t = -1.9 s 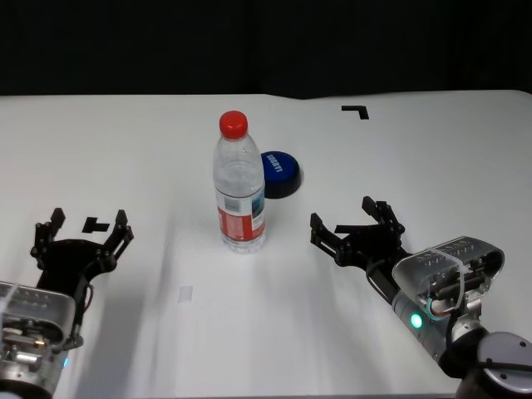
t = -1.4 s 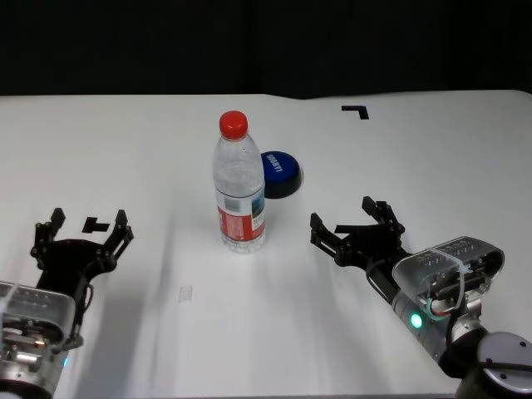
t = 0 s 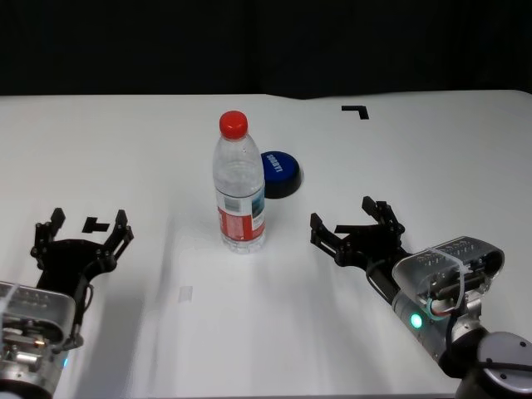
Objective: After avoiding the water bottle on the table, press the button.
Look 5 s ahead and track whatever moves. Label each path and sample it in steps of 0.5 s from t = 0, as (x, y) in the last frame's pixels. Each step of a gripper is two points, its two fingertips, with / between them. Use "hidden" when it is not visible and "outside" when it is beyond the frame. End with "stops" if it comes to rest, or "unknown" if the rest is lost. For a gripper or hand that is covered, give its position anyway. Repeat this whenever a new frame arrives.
robot's left gripper: (38, 199)/(103, 210) (39, 198)/(104, 209) (38, 192)/(103, 204) (29, 179)/(97, 193) (36, 173)/(105, 191) (55, 184)/(121, 204) (79, 196)/(141, 218) (102, 204)/(161, 228) (120, 204)/(176, 229) (134, 198)/(188, 225) (144, 191)/(197, 219)

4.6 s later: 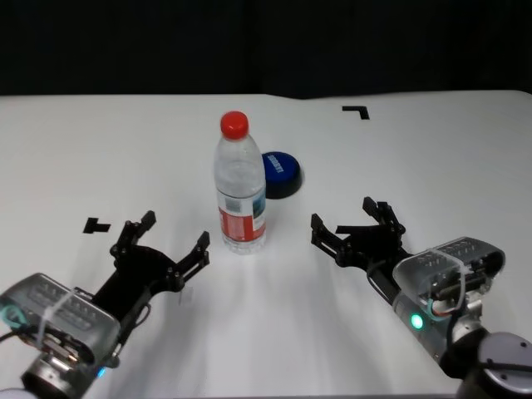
robot's left gripper: (136, 196)/(190, 224) (146, 190)/(199, 218) (152, 184)/(204, 212) (157, 176)/(208, 204) (161, 170)/(211, 198) (163, 166)/(213, 194) (164, 164)/(214, 192) (163, 164)/(213, 192) (150, 166)/(201, 194) (116, 171)/(172, 196) (75, 177)/(137, 199)

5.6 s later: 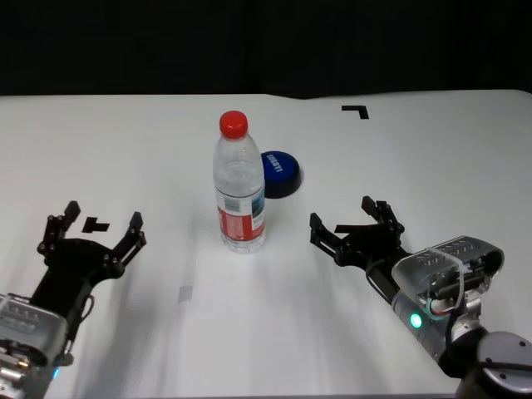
robot's left gripper: (55, 189)/(119, 208) (54, 195)/(119, 213) (60, 189)/(124, 208) (67, 174)/(128, 194) (72, 163)/(132, 183) (78, 152)/(136, 174) (86, 141)/(141, 163) (94, 132)/(148, 156) (103, 125)/(156, 149) (112, 118)/(164, 143) (121, 112)/(171, 138)

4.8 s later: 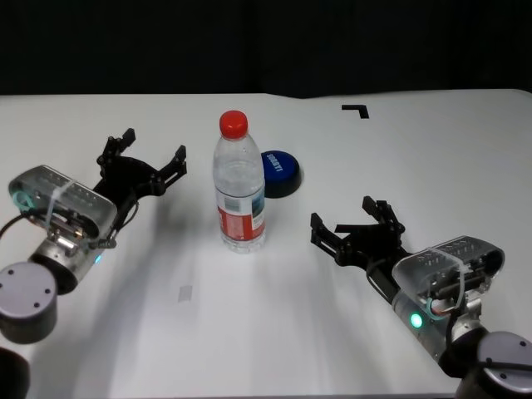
robot's left gripper: (118, 114)/(168, 140) (127, 109)/(176, 135) (137, 105)/(184, 131) (144, 101)/(190, 128) (150, 101)/(196, 127) (158, 100)/(203, 126) (166, 97)/(211, 124) (174, 94)/(217, 121) (177, 94)/(220, 121) (169, 92)/(213, 119) (149, 90)/(195, 116)

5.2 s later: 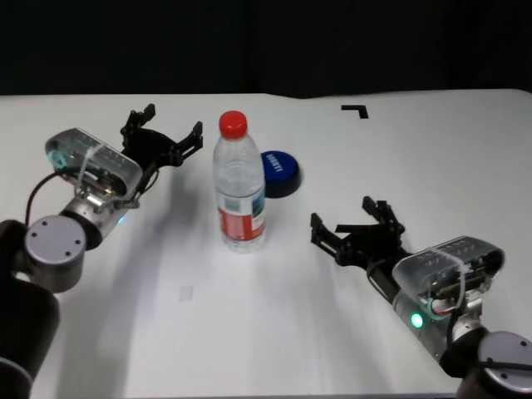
robot's left gripper: (138, 89)/(185, 115) (106, 91)/(157, 115) (75, 99)/(132, 121) (62, 114)/(122, 134) (70, 132)/(130, 151) (76, 146)/(137, 164) (77, 151)/(139, 168) stops

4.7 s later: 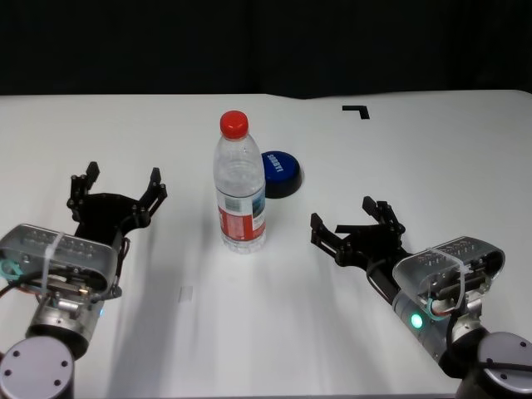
robot's right gripper: (312, 210)/(362, 195) (315, 210)/(364, 194) (316, 195)/(366, 176) (314, 174)/(363, 154) (311, 163)/(359, 142) (304, 154)/(351, 134) (297, 146)/(342, 126) (292, 138)/(337, 118) (290, 134)/(334, 114) (285, 135)/(329, 115) (282, 136)/(325, 117)

